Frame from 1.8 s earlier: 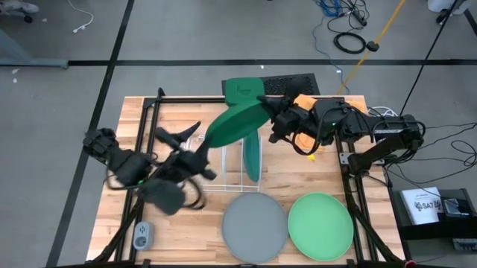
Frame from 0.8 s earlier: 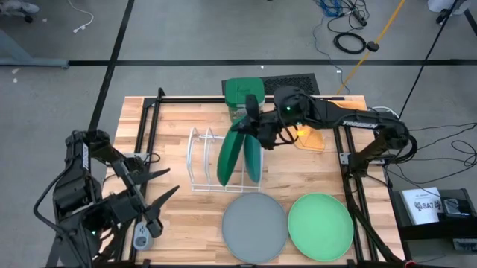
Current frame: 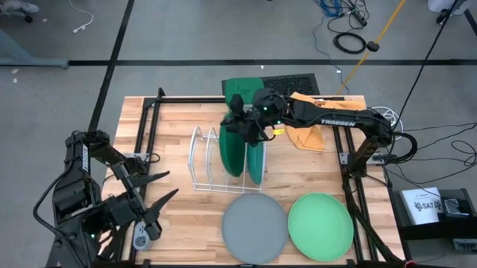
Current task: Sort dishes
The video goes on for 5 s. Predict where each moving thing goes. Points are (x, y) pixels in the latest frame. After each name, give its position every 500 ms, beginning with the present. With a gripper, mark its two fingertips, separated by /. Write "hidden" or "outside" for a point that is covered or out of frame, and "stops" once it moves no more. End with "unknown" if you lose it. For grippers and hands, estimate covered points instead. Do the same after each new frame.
dark green plate: (233, 144) (236, 148) (236, 157) stops
light green plate: (320, 226) (320, 226) (320, 226) (320, 226) (320, 226) (320, 226) (320, 226) (320, 224) (300, 210) (265, 189) (231, 168)
gray plate: (255, 228) (255, 228) (255, 228) (255, 228) (255, 228) (255, 228) (255, 228) (247, 228) stops
robot's left gripper: (170, 173)/(179, 189) (170, 173)/(179, 189) (174, 167)/(183, 183) (189, 157)/(197, 172) (194, 158)/(201, 172) (194, 159)/(202, 173) (194, 159)/(202, 173) (194, 159)/(201, 173) (194, 159)/(202, 173) (193, 158)/(201, 171) (187, 151)/(197, 164)
robot's right gripper: (223, 129)/(220, 124) (230, 134)/(226, 126) (244, 133)/(240, 126) (282, 154)/(280, 145) (296, 187)/(293, 179) (300, 199)/(297, 192) (301, 202)/(298, 196) (302, 200)/(302, 199) (297, 176)/(297, 176) (274, 151)/(274, 151) (238, 136)/(238, 136)

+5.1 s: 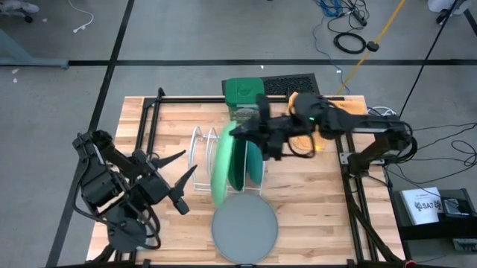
light green plate: (224, 164) (211, 153) (218, 141) (221, 149) (223, 157) (218, 153) stops
robot's left gripper: (186, 151)/(197, 164) (184, 159)/(194, 172) (182, 161)/(192, 175) (183, 161)/(192, 175) (183, 161)/(192, 175) (189, 160)/(198, 174) (216, 191)/(219, 206) (227, 236)/(224, 247) (217, 238)/(213, 248) (220, 240)/(216, 249) (224, 241)/(222, 247)
robot's right gripper: (230, 135)/(230, 135) (208, 117)/(208, 117) (212, 120)/(211, 118) (217, 130)/(214, 123) (225, 143)/(221, 135) (259, 168)/(254, 160) (277, 208)/(271, 199) (283, 233)/(278, 224) stops

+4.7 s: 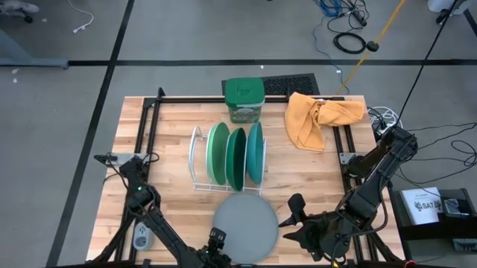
gray plate: (245, 229) (247, 227) (249, 226) (248, 223) (237, 211) (228, 196) (229, 186) (240, 201) (253, 232) (267, 262) (278, 263)
robot's left gripper: (222, 240)/(218, 250) (224, 242)/(222, 245) (225, 246)/(225, 246) (229, 258)/(229, 258) (215, 256)/(215, 256) (216, 248)/(216, 248) (214, 227)/(214, 227) (209, 249)/(209, 249) (191, 266)/(191, 266) outside outside
robot's right gripper: (283, 237)/(279, 227) (283, 237)/(279, 227) (283, 237)/(279, 228) (283, 237)/(279, 227) (284, 214)/(285, 205) (293, 203)/(296, 195) (293, 204)/(296, 194) (293, 204)/(296, 194) (280, 211)/(283, 200) (301, 233)/(298, 205) (322, 225)/(311, 195)

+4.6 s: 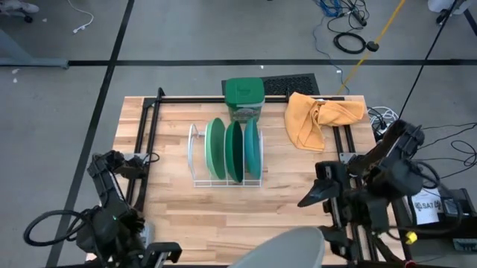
gray plate: (270, 267) (280, 261) (290, 255) (297, 256) (295, 261) (286, 261) (251, 229) (215, 180) (203, 152) (203, 133) (203, 134)
robot's left gripper: outside outside outside outside outside outside (170, 220)/(173, 237) (177, 197)/(181, 212) (148, 229)/(150, 247) (153, 220)/(156, 236) (154, 219)/(157, 235)
robot's right gripper: (306, 234)/(301, 205) (324, 223)/(311, 194) (331, 232)/(318, 208) (331, 230)/(326, 222) (332, 237)/(332, 236) (329, 254)/(329, 253) (293, 236)/(293, 235) (241, 212)/(241, 212) (213, 178)/(213, 178) (208, 159)/(209, 159) (207, 159)/(208, 159)

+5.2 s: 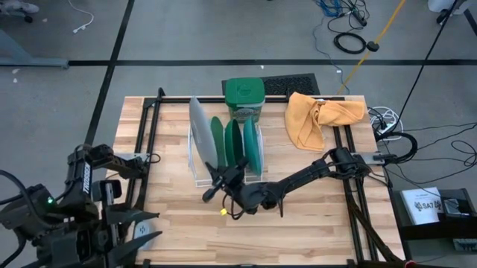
dark green plate: (234, 149) (233, 147) (229, 145) (225, 144) stops
light green plate: (217, 147) (215, 147) (211, 147) (208, 147) stops
gray plate: (203, 136) (201, 141) (198, 144) (192, 147) stops
teal plate: (252, 146) (250, 144) (247, 144) (243, 143) stops
white wire dish rack: (226, 155) (224, 153) (221, 153) (217, 153) stops
robot's left gripper: (157, 216)/(160, 232) (172, 207)/(176, 222) (173, 207)/(177, 222) (173, 207)/(177, 222) (173, 207)/(177, 222) (187, 217)/(191, 230) (188, 207)/(188, 207) (189, 204)/(190, 204) (236, 221)/(236, 221) (229, 205)/(229, 205) (194, 183)/(194, 183)
robot's right gripper: (206, 160)/(207, 160) (205, 163)/(205, 163) (201, 167)/(202, 166) (196, 172)/(198, 170) (194, 174)/(198, 169) (191, 199)/(193, 193) (207, 237)/(207, 236) (244, 238)/(244, 238) (266, 217)/(266, 217) (305, 194)/(305, 194) (311, 188)/(311, 188)

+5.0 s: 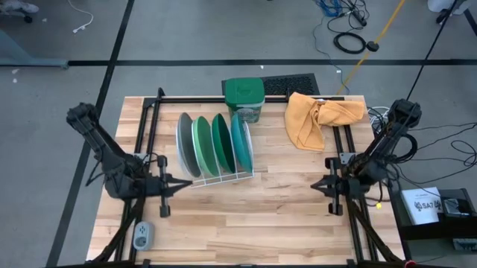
robot's left gripper: (194, 183)/(194, 183) (183, 170)/(183, 170) (176, 163)/(176, 163) (176, 168)/(176, 168) (182, 176)/(182, 176) (181, 180)/(181, 180) (181, 186)/(181, 186) stops
robot's right gripper: (311, 188)/(311, 188) (314, 180)/(314, 180) (312, 180)/(312, 180) (314, 175)/(314, 175) (313, 174)/(313, 174) (312, 174)/(312, 174) (311, 168)/(311, 168) stops

